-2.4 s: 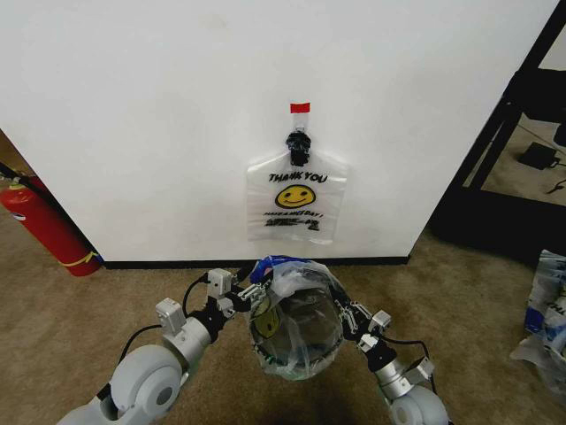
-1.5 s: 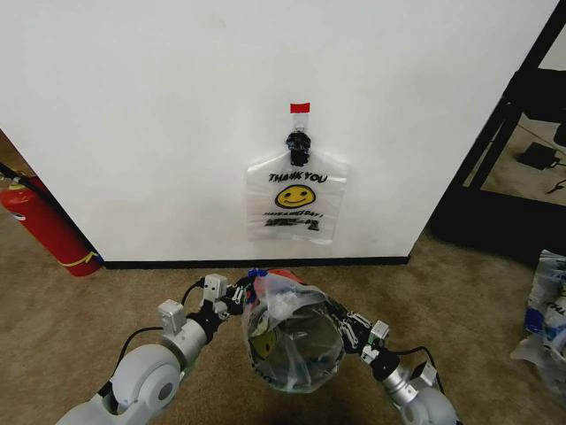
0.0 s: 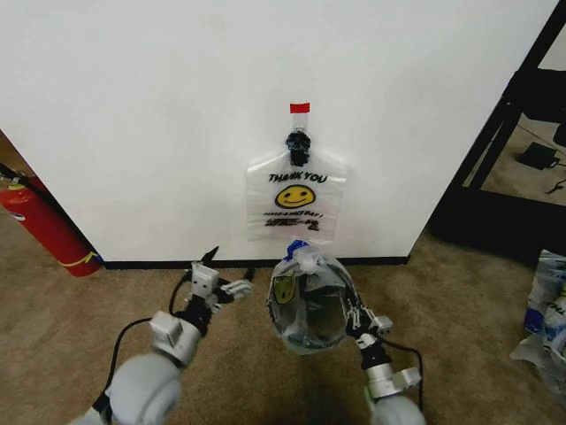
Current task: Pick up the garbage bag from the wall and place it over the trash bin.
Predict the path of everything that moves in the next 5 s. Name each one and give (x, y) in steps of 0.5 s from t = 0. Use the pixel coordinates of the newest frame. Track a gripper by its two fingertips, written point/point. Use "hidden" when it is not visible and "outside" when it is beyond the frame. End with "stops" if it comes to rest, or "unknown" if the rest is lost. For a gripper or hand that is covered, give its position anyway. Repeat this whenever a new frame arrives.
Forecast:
clear smiley-face garbage bag: (310, 299) (299, 293) (287, 289) (277, 295) (258, 298) (242, 300) (244, 299) (241, 297) stops
red trash bin: (309, 301) (300, 293) (289, 288) (280, 291) (261, 295) (245, 298) (246, 297) (243, 297) stops
robot's left gripper: (225, 250)/(260, 264) (271, 289)/(286, 302) (285, 300)/(286, 300) (270, 294)/(270, 294) (257, 296)/(257, 296) (255, 298)/(255, 298) (251, 290)/(251, 290) (251, 286)/(251, 286) (263, 284)/(263, 284) (244, 277)/(244, 277) (262, 272)/(262, 272)
robot's right gripper: (350, 289)/(349, 289) (339, 280)/(338, 280) (324, 282)/(324, 282) (315, 286)/(315, 286) (296, 290)/(296, 290) (282, 288)/(282, 288) (288, 286)/(288, 286) (287, 289)/(287, 289) (283, 292)/(282, 292) stops

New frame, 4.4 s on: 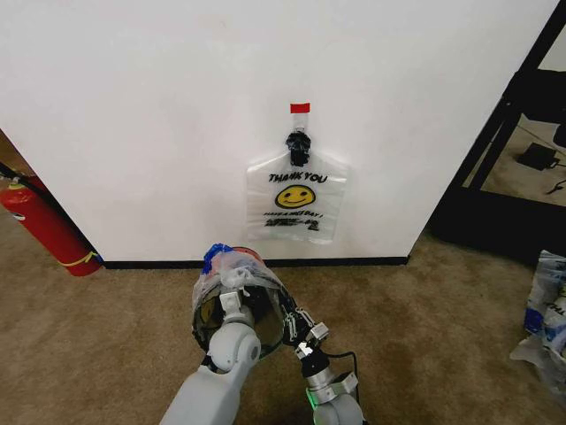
clear smiley-face garbage bag: (239, 301) (240, 300) (240, 306) (241, 307) (246, 304) (255, 297) (281, 282) (295, 290) (289, 314) (288, 331) (287, 334)
red trash bin: (241, 300) (241, 299) (241, 305) (243, 306) (247, 304) (255, 299) (281, 286) (293, 292) (282, 313) (280, 328) (278, 331)
robot's left gripper: (245, 274)/(246, 274) (262, 276)/(262, 276) (244, 274)/(244, 274) (265, 277)/(265, 277) (266, 286)/(266, 286) (268, 296)/(268, 296) (238, 288)/(254, 291) (204, 271)/(245, 278) (204, 230)/(242, 248) (223, 243)/(253, 266) (213, 250)/(242, 270)
robot's right gripper: (283, 292)/(282, 292) (283, 290)/(282, 291) (283, 297)/(282, 297) (283, 296)/(283, 296) (288, 295)/(288, 296) (297, 287)/(297, 287) (320, 275)/(320, 275) (332, 281)/(332, 281) (324, 296)/(324, 296) (325, 298)/(325, 298) (320, 304)/(320, 304)

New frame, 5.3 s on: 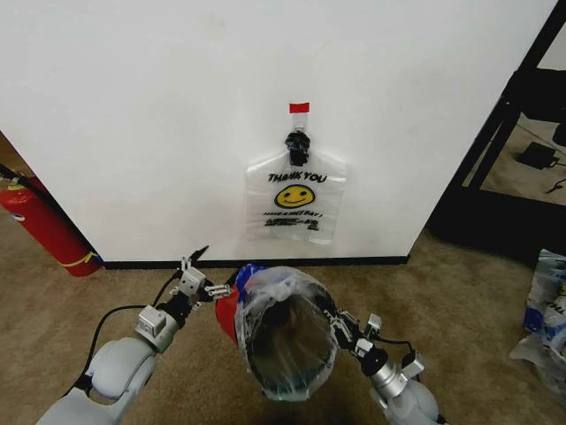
clear smiley-face garbage bag: (286, 331) (303, 269) (310, 265) (306, 265) (304, 261) (302, 261) (297, 262) (293, 262) (292, 271) (298, 294) (304, 313)
red trash bin: (276, 329) (300, 268) (307, 266) (303, 266) (301, 262) (298, 262) (294, 263) (289, 263) (289, 274) (297, 301) (303, 322)
robot's left gripper: (203, 246)/(234, 265) (163, 261)/(198, 272) (224, 306)/(256, 316) (258, 306)/(282, 307) (266, 306)/(278, 307) (271, 306)/(271, 306) (265, 302)/(265, 302) (260, 309)/(264, 309) (217, 317)/(236, 321) (189, 324)/(221, 324) (191, 325)/(223, 325)
robot's right gripper: (320, 296)/(320, 297) (342, 263)/(342, 263) (352, 268)/(352, 268) (343, 269)/(343, 269) (341, 267)/(341, 267) (339, 267)/(339, 267) (333, 274)/(333, 274) (328, 272)/(328, 272) (330, 276)/(329, 276) (342, 298)/(342, 298) (346, 311)/(339, 306)

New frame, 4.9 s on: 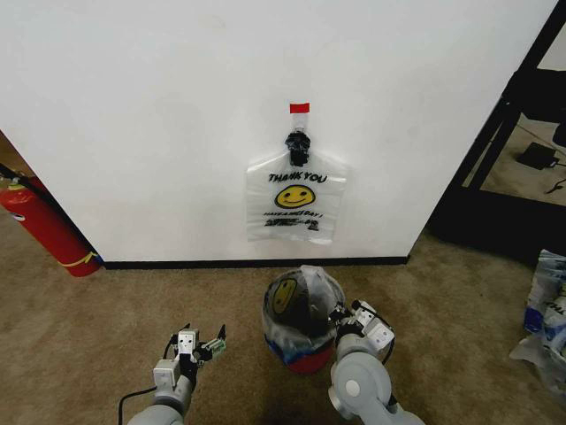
clear smiley-face garbage bag: (302, 313) (310, 315) (312, 314) (308, 312) (305, 311) (306, 312) (309, 313) (312, 314) (311, 314) (312, 315) (314, 309)
robot's left gripper: (190, 325)/(222, 325) (190, 322)/(223, 322) (193, 322)/(226, 323) (193, 323)/(225, 324) (196, 323)/(228, 324) (195, 325)/(227, 325) (196, 329)/(228, 329) (194, 332)/(226, 333) (202, 346)/(234, 349) (252, 347)/(274, 336) (263, 351)/(285, 349)
robot's right gripper: (343, 306)/(340, 303) (373, 335)/(351, 322) (388, 345)/(356, 327) (377, 340)/(345, 325) (378, 333)/(346, 319) (376, 321)/(344, 314) (352, 319)/(330, 322) (360, 317)/(349, 331) (388, 314)/(384, 329) (382, 298)/(368, 287) (373, 298)/(360, 291)

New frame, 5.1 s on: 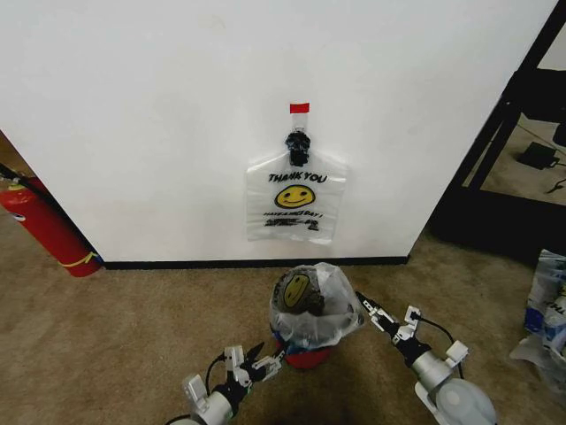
robot's right gripper: (371, 299)/(360, 292) (369, 314)/(370, 316) (362, 303)/(365, 305) (361, 318)/(362, 319) (365, 327)/(367, 331) (359, 324)/(360, 326) (363, 326)/(363, 326) (362, 335)/(362, 335) (364, 340)/(365, 342) (363, 327)/(367, 334) (360, 327)/(365, 336)

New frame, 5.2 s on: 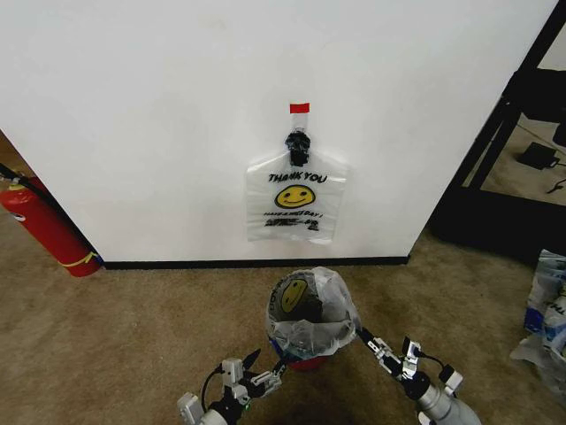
robot's right gripper: (357, 325)/(361, 331) (361, 325)/(361, 326) (362, 321)/(362, 321) (361, 322)/(361, 322) (355, 323)/(355, 324) (352, 324)/(352, 324) (345, 328)/(345, 328) (348, 338)/(348, 338) (376, 338)/(375, 346) (369, 283)/(361, 281) (364, 279)/(355, 273)

